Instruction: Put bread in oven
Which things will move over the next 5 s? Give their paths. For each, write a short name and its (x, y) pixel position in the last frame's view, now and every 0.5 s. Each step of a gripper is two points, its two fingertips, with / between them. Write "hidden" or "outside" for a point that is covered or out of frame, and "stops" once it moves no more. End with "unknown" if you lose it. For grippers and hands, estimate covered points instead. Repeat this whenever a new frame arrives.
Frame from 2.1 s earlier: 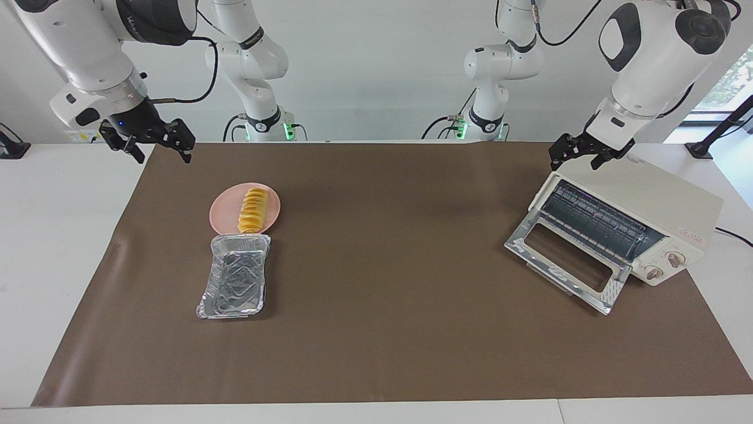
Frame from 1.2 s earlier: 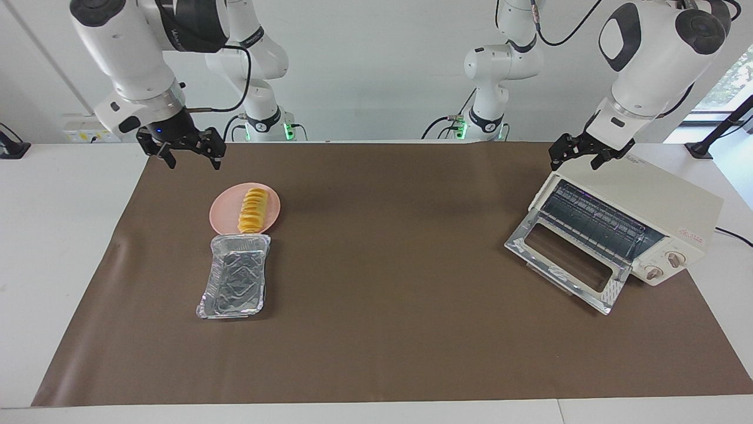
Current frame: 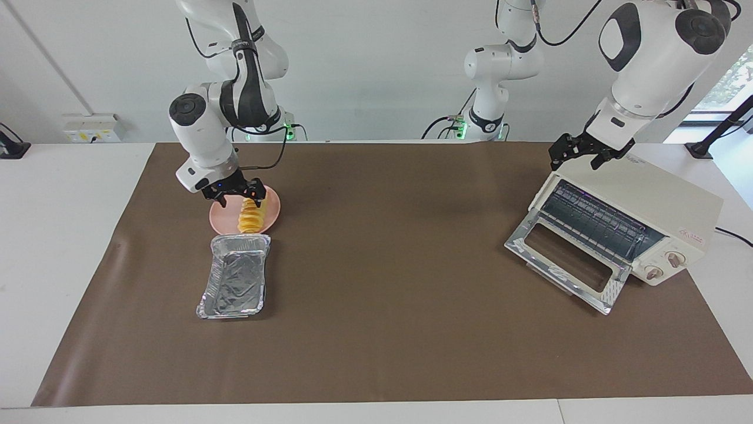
yellow ridged bread loaf: (253, 211) (253, 211) (253, 211) (252, 211) (249, 210) (225, 212) (229, 232) (233, 253) (236, 271) stops
robot's right gripper: (226, 205)/(258, 205) (229, 209)/(259, 209) (234, 211)/(263, 211) (248, 213)/(256, 213) (247, 200)/(251, 200) (214, 219)/(218, 219) (215, 264)/(218, 264) (229, 270)/(233, 270) (228, 271)/(242, 271) (197, 275)/(231, 273) (191, 273)/(222, 273)

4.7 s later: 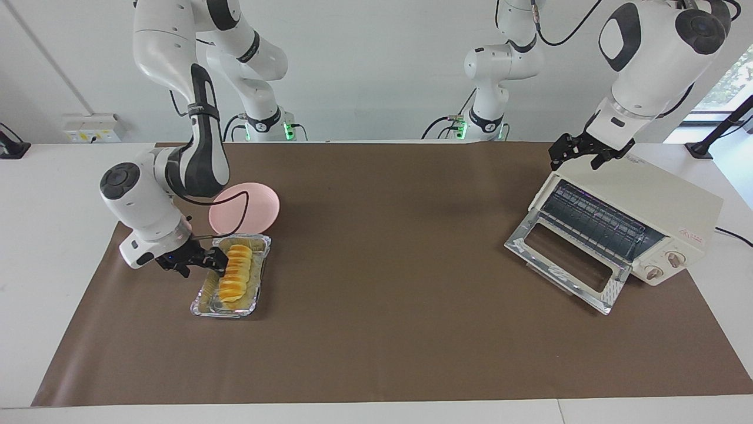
yellow ridged bread loaf: (235, 273) (235, 273) (231, 273) (237, 279) (314, 275) (365, 276) (387, 277) (398, 279) stops
aluminium foil tray: (232, 277) (232, 277) (227, 277) (235, 281) (318, 276) (372, 277) (394, 278) (405, 279) stops
robot's right gripper: (188, 275)/(222, 274) (193, 272)/(221, 272) (206, 276)/(214, 276) (211, 284)/(212, 284) (306, 280)/(307, 280) (349, 282)/(350, 282) (365, 281)/(366, 281) (375, 283)/(376, 283) (382, 284)/(383, 284) (353, 275)/(379, 274) (257, 236)/(300, 232)

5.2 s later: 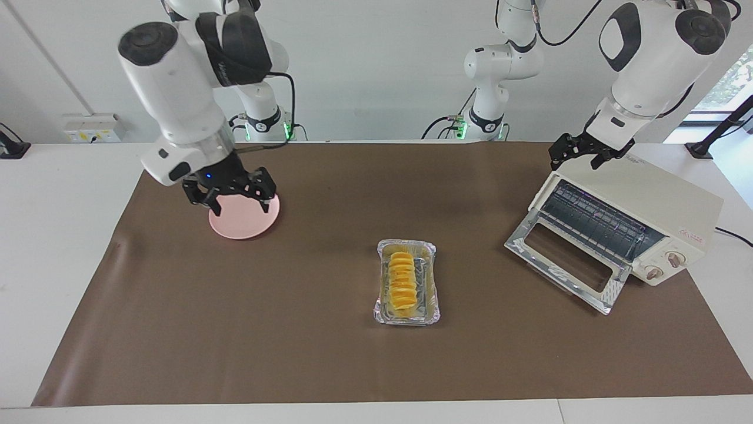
yellow ridged bread loaf: (402, 283) (402, 283) (402, 283) (402, 283) (402, 283) (402, 283) (402, 283) (402, 283) (402, 281) (425, 278) (510, 269)
aluminium foil tray: (407, 283) (407, 283) (407, 283) (407, 283) (407, 283) (407, 283) (407, 283) (407, 283) (409, 280) (433, 277) (521, 270)
robot's left gripper: (556, 168)/(593, 166) (550, 170)/(587, 170) (483, 205)/(522, 204) (383, 250)/(419, 246) (357, 266)/(390, 263) (359, 269)/(391, 265) (367, 270)/(384, 267) (369, 270)/(384, 267) (377, 270)/(378, 269) (398, 270)/(398, 270) (483, 269)/(483, 269)
robot's right gripper: (219, 212)/(263, 209) (152, 172)/(197, 172) (162, 176)/(206, 176) (147, 175)/(190, 177) (144, 175)/(187, 178) stops

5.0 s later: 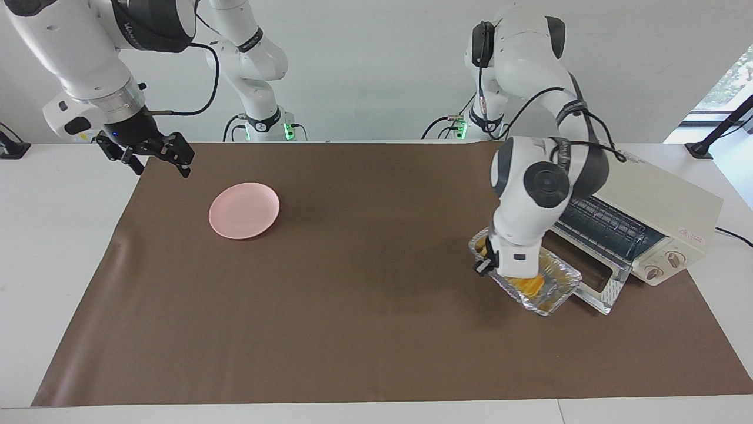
yellow ridged bread loaf: (514, 269) (559, 257) (581, 246) (583, 235) (586, 224) stops
aluminium foil tray: (525, 270) (570, 255) (589, 244) (590, 233) (592, 225) stops
robot's left gripper: (487, 269)/(488, 269) (554, 262)/(554, 262) (570, 257)/(570, 257) (566, 246)/(566, 245) (569, 235)/(570, 235) (570, 232)/(570, 231) (570, 229)/(570, 228) (570, 228)/(570, 228) (564, 233)/(570, 224) (562, 242)/(580, 217) (571, 244)/(590, 219)

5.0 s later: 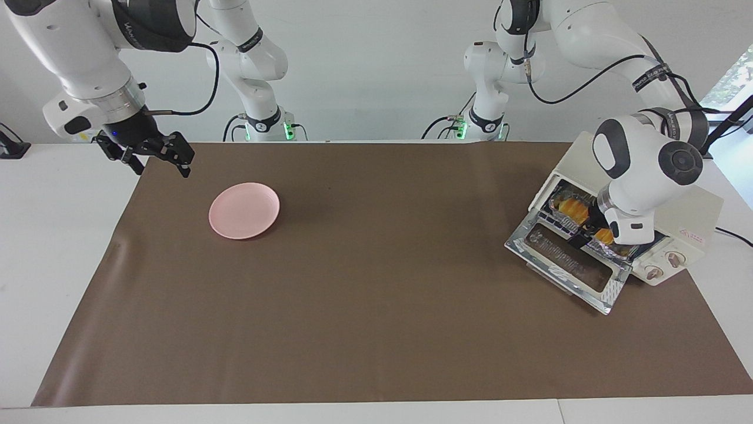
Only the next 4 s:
robot's left gripper: (571, 244)/(591, 220) (567, 231)/(594, 212) (569, 197)/(601, 184) (570, 166)/(603, 161) (570, 157)/(604, 155) (566, 160)/(601, 159) (567, 160)/(603, 159) (567, 164)/(604, 163) (573, 168)/(610, 166)

